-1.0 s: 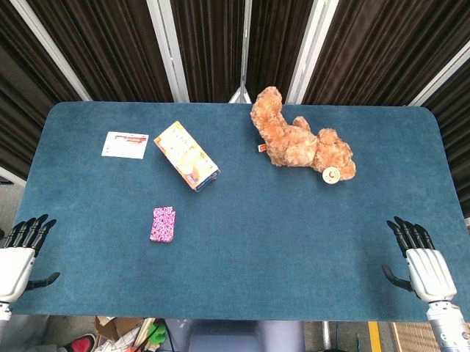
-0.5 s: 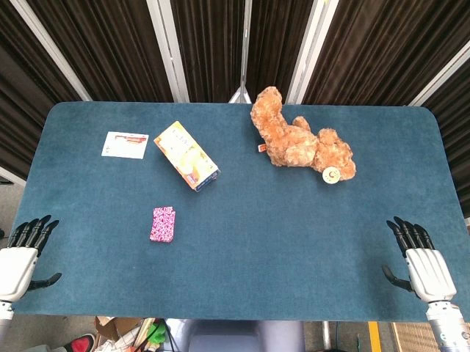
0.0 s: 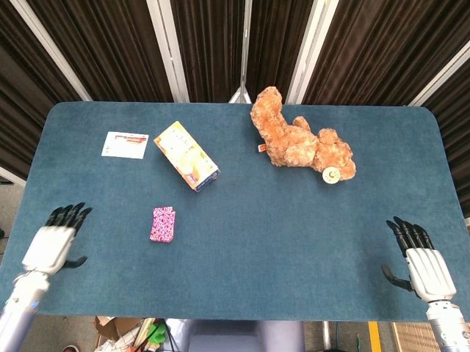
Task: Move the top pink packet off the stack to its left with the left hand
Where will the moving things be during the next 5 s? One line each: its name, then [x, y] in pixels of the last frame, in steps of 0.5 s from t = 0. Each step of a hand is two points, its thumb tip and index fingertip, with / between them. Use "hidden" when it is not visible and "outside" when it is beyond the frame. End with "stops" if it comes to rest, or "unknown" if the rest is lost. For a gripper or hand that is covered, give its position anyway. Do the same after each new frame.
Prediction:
pink patterned packet: [162, 224] [162, 224] [162, 224] [162, 224] [162, 225] [157, 223] [134, 230] [130, 234] [128, 234] [122, 234] [120, 233]
pink patterned packet: [163, 225] [163, 225] [163, 225] [163, 226] [163, 226] [158, 224] [135, 230] [131, 234] stops
left robot hand: [86, 257]/[91, 208] [131, 245]/[139, 200] [152, 246]/[161, 201] [158, 246]/[168, 205] [161, 244]/[170, 208] [154, 242]/[165, 204] [133, 249]/[142, 211] [128, 253]/[135, 216] [124, 254]/[131, 216] [117, 253]/[123, 214] [115, 254]/[120, 213]

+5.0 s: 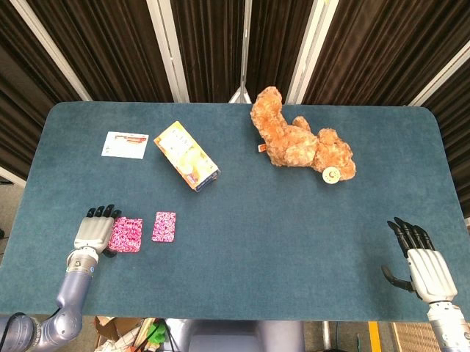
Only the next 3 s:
pink patterned packet: [120, 233] [122, 234] [126, 235] [124, 230] [109, 227] [100, 234] [101, 236]
left robot hand: [115, 254]/[120, 213] [118, 256]/[123, 214] [119, 254]/[124, 217] [118, 250]/[124, 212] [103, 247]/[110, 208] [97, 253]/[101, 213] [98, 256]/[102, 210]

